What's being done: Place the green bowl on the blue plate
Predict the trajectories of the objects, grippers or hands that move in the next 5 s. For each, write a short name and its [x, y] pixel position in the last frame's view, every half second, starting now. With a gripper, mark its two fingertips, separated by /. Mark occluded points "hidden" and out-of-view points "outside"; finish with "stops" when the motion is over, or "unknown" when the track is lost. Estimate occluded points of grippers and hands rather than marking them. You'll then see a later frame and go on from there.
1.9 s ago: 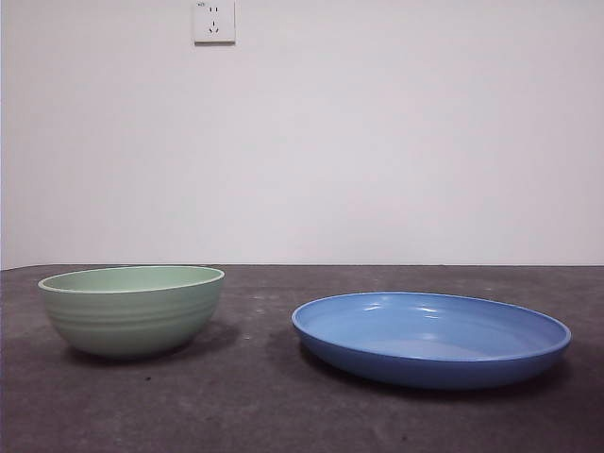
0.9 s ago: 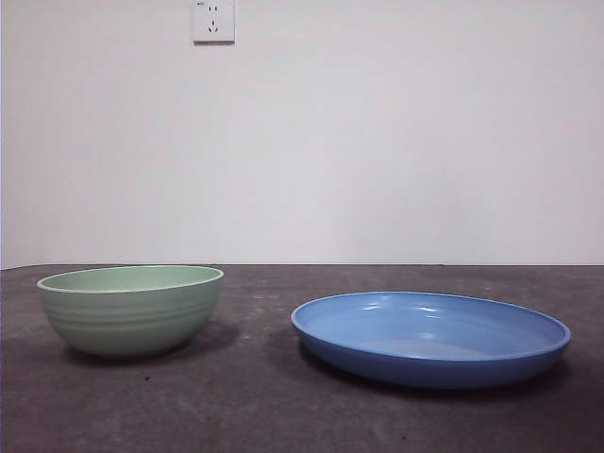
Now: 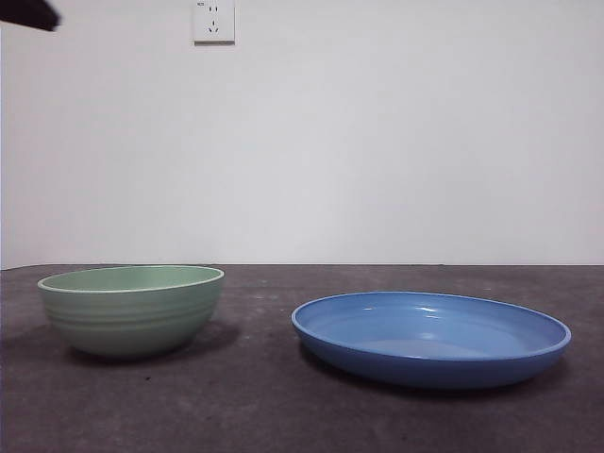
green bowl: [131, 309] [131, 309] [131, 309] [131, 309] [131, 309] [131, 309] [131, 309] [131, 309] [133, 297] [177, 242] [300, 205]
left gripper: [54, 28]/[59, 19] [115, 21]/[123, 12] [124, 14]/[130, 7] [105, 44]/[109, 37] [64, 86]/[132, 34] [45, 193]/[136, 150] [16, 299]/[118, 280] [31, 316]/[90, 306] [53, 295]/[69, 292] [98, 229]/[114, 227] [223, 197]/[235, 193]

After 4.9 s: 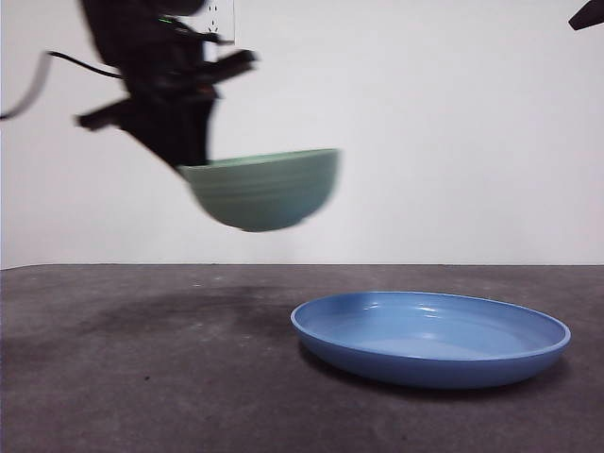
green bowl: [262, 188] [391, 247] [407, 277] [422, 305] stops
left gripper: [187, 179]/[199, 175] [311, 242]/[324, 238] [312, 243]/[357, 232] [311, 233]/[384, 215] [247, 60]/[326, 21] outside outside outside outside outside outside
right gripper: [569, 22]/[575, 29] [569, 22]/[575, 29] [570, 23]/[576, 31] [572, 25]/[577, 33] [582, 38]/[589, 45] [582, 38]/[589, 45] [584, 39]/[591, 47] [564, 52]/[598, 76] [542, 74]/[602, 116] [529, 196]/[601, 238] [520, 286]/[575, 321]

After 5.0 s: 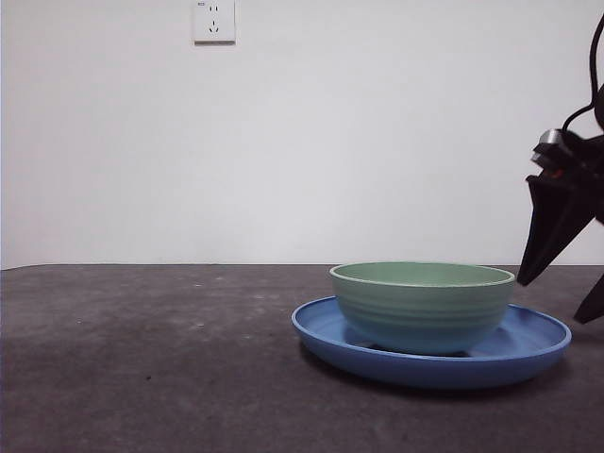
green bowl: [422, 305] [422, 305] [375, 291] [311, 280] [267, 289] [265, 305] stops
blue plate: [430, 339] [430, 339] [380, 325] [312, 315] [268, 325] [265, 339] stops
right gripper: [520, 284]/[577, 321] [517, 320]/[539, 331] [471, 314]/[483, 317] [411, 303]/[423, 304] [371, 308]/[387, 312] [361, 300]/[395, 318] [419, 115]/[499, 157] outside outside outside outside

